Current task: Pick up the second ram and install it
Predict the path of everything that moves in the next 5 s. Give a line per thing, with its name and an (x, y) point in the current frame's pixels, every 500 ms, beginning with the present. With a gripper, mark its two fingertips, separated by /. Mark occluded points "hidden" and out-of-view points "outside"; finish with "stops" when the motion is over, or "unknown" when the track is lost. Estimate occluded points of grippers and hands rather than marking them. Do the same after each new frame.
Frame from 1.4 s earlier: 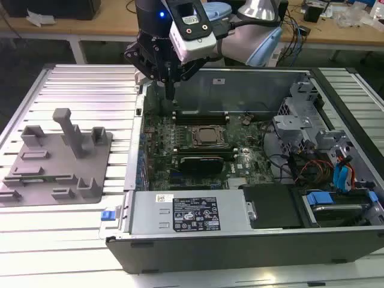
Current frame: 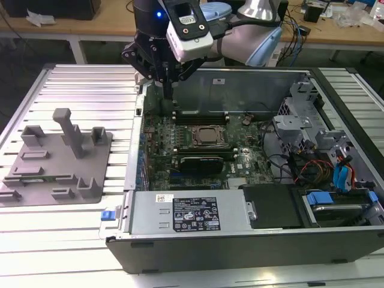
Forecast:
gripper: (165, 109)/(165, 109) (155, 109)/(155, 109) (149, 109)/(149, 109) (144, 109)/(144, 109) (141, 109)/(141, 109) (135, 109)/(135, 109) (123, 110)/(123, 110) (117, 110)/(117, 110) (107, 110)/(107, 110) (97, 113)/(97, 113) (87, 116)/(87, 116)

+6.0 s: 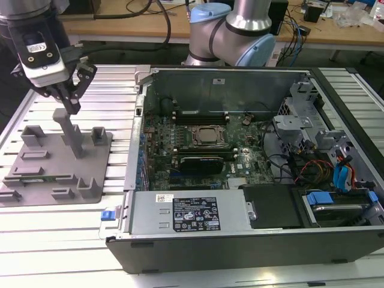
gripper: (71, 124)/(71, 124) (66, 126)/(66, 126) (56, 129)/(56, 129) (47, 132)/(47, 132) (43, 137)/(43, 137) (42, 141)/(42, 141) (40, 144)/(40, 144) (38, 148)/(38, 148) (35, 152)/(35, 152) (32, 155)/(32, 155) (30, 157)/(30, 157)

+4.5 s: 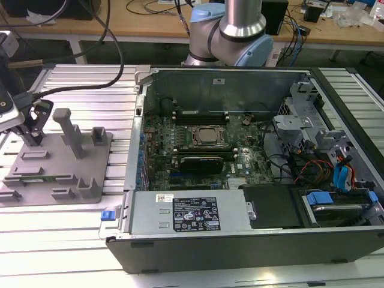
gripper: (32, 155)/(32, 155) (30, 157)/(30, 157) (30, 157)/(30, 157) (30, 157)/(30, 157) (29, 157)/(29, 157) (29, 157)/(29, 157) (28, 157)/(28, 157) (27, 158)/(27, 158) (27, 158)/(27, 158) stops

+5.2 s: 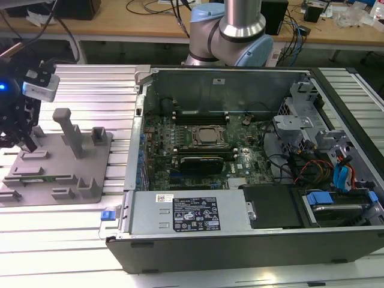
gripper: (26, 161)/(26, 161) (27, 163)/(27, 163) (28, 165)/(28, 165) (28, 166)/(28, 166) (29, 171)/(29, 171) (29, 173)/(29, 173) (27, 174)/(27, 174) (26, 177)/(26, 177) (24, 180)/(24, 180) (24, 183)/(24, 183) (24, 186)/(24, 186)

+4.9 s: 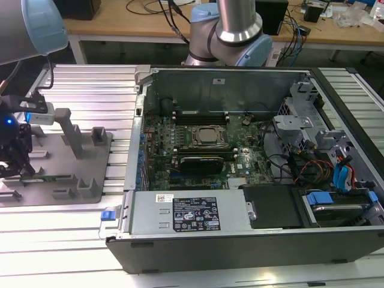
gripper: (23, 185)/(23, 185) (24, 186)/(24, 186) (26, 183)/(22, 190) stops

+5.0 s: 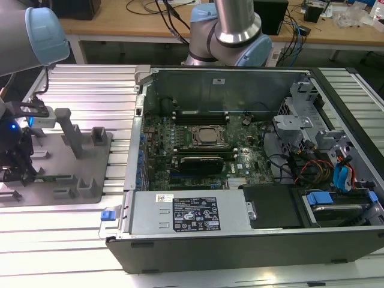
green RAM stick: (38, 179) (38, 178) (38, 178) (38, 178) (37, 175) (35, 172) (33, 169) (29, 163) (27, 158) (24, 154) (22, 149)
gripper: (26, 187)/(25, 191) (26, 187)/(25, 191) (26, 189)/(26, 189) (26, 189)/(26, 189) (26, 189)/(26, 189) (25, 188)/(25, 188) (21, 182)/(21, 182) (16, 173)/(16, 173) (13, 168)/(13, 168) (10, 164)/(10, 164) (7, 160)/(7, 160)

